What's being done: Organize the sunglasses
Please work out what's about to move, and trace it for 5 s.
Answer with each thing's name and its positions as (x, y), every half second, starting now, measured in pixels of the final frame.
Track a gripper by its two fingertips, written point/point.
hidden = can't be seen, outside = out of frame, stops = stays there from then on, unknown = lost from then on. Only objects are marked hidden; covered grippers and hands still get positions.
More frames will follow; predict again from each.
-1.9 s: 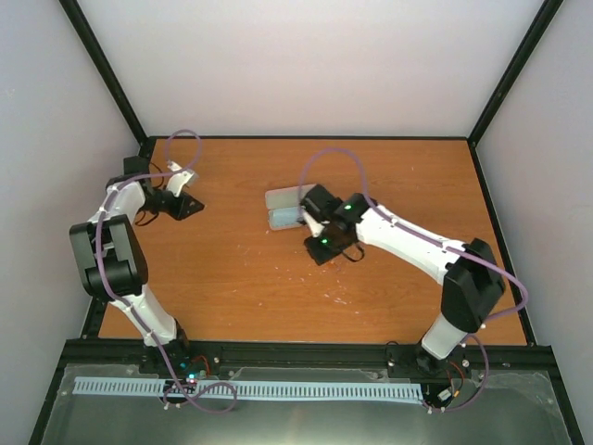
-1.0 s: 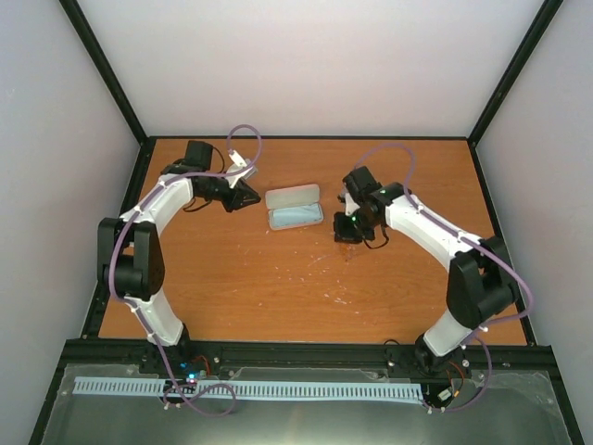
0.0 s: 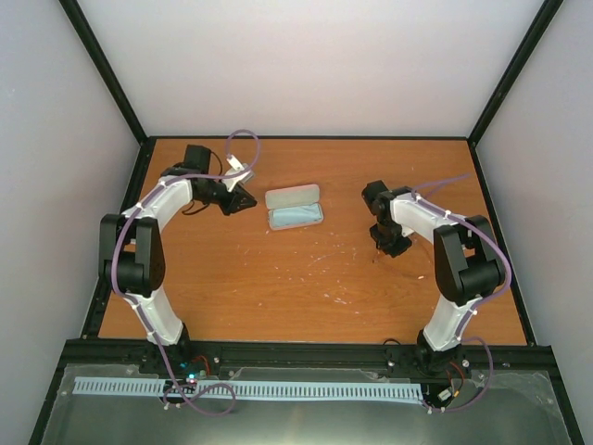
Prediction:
clear pink sunglasses: (395, 255) (400, 257) (400, 257) (400, 257) (400, 257) (400, 257) (400, 256) (399, 251) (387, 222) (334, 178) (325, 171)
robot's left gripper: (253, 200)/(255, 203) (246, 200)/(248, 204) (245, 200)/(247, 203) (247, 191)/(249, 195) (249, 192)/(251, 197) (248, 198)/(250, 202) (248, 201)/(250, 205) (249, 202)/(251, 206) (252, 195)/(254, 199) (279, 142)/(281, 147) (319, 155)/(319, 160)
robot's right gripper: (392, 251)/(392, 251) (388, 246)/(393, 252) (386, 219)/(403, 235) (381, 230)/(405, 221) (395, 248)/(408, 229) (394, 260)/(399, 239) (388, 258)/(391, 239) (388, 248)/(388, 247) (379, 214)/(380, 213) (333, 168)/(335, 168) (325, 161)/(326, 162)

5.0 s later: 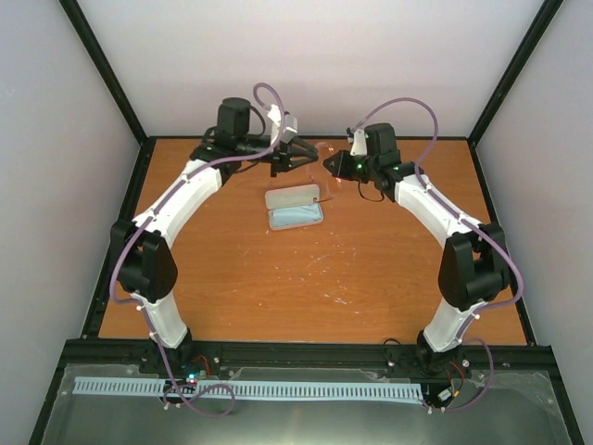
clear pink sunglasses: (325, 172) (324, 159) (326, 154) (328, 149) (323, 155) (332, 163) (359, 165) (347, 182) (345, 187) (339, 194) (326, 205)
robot's left gripper: (316, 152)/(316, 157) (326, 169)/(326, 173) (273, 138)/(277, 144) (303, 190)/(303, 198) (316, 181)/(315, 189) (326, 169)/(325, 176) (251, 131)/(253, 136) (253, 185)/(256, 187) (276, 197)/(278, 200) (276, 209)/(278, 211) (284, 212)/(286, 215)
robot's right gripper: (325, 163)/(326, 163) (322, 149)/(323, 149) (349, 140)/(350, 141) (331, 138)/(333, 139) (318, 149)/(319, 150) (323, 161)/(324, 162) (359, 159)/(360, 161) (347, 175)/(347, 177) (345, 182)/(346, 184) (339, 189)/(340, 190) (324, 200)/(325, 202)

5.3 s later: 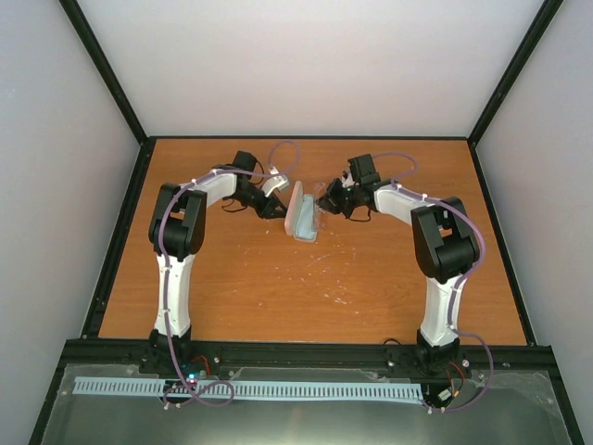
clear pink sunglasses: (320, 207) (311, 210) (309, 212) (309, 212) (309, 211) (309, 208) (311, 211) stops
robot's right gripper: (317, 203)/(318, 204) (308, 207)/(309, 208) (304, 208)/(305, 209) (305, 210)/(306, 211) (306, 207)/(307, 208) (305, 205)/(310, 210) (313, 205)/(319, 210) (322, 198)/(322, 199) (312, 196)/(312, 197) (311, 196)/(311, 196) (336, 167)/(336, 167)

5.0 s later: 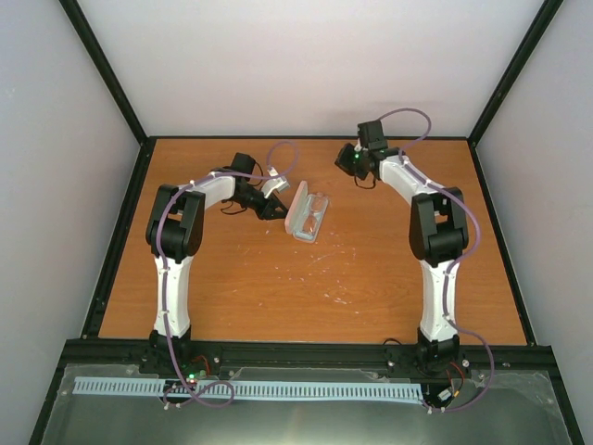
robot's left gripper: (288, 214)/(290, 216) (288, 214)/(290, 216) (288, 214)/(290, 216) (288, 213)/(290, 216) (288, 213)/(290, 216) (288, 214)/(289, 216) (288, 210)/(290, 213) (289, 204)/(291, 206) (302, 208)/(303, 211) (306, 217)/(307, 220) (287, 172)/(297, 189)
robot's right gripper: (337, 164)/(338, 164) (327, 183)/(327, 183) (320, 191)/(320, 191) (316, 197)/(316, 197) (343, 173)/(343, 173) (331, 228)/(332, 228) (322, 225)/(322, 225) (320, 224)/(320, 224) (320, 223)/(320, 223) (318, 222)/(318, 222) (344, 197)/(355, 203)

